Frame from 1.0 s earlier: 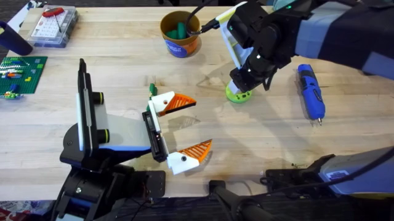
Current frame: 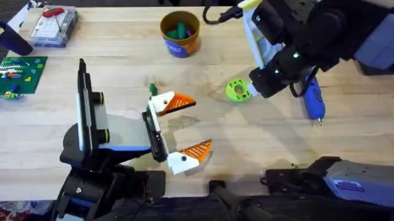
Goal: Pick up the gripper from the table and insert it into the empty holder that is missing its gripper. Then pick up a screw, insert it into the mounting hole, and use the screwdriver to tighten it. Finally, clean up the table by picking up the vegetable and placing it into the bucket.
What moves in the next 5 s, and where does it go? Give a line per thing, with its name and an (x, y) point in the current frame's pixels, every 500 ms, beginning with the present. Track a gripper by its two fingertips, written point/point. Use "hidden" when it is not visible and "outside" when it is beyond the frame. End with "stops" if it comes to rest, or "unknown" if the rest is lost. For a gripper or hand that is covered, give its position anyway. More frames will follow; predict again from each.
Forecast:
robot's right gripper: (259, 90)/(260, 90) (244, 104)/(271, 89) (241, 105)/(266, 94) (237, 100)/(256, 92) (238, 100)/(253, 93) (239, 100)/(251, 95) (240, 98)/(249, 95) (241, 96)/(247, 94) (242, 96)/(247, 94) stops

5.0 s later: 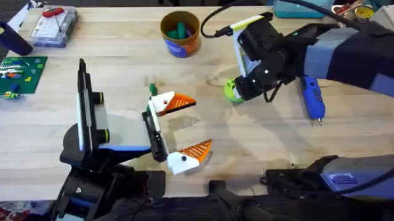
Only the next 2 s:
robot's right gripper: (244, 94)/(244, 94) (244, 91)/(244, 91) (252, 51)/(252, 51) (229, 37)/(229, 37) (180, 65)/(180, 65)

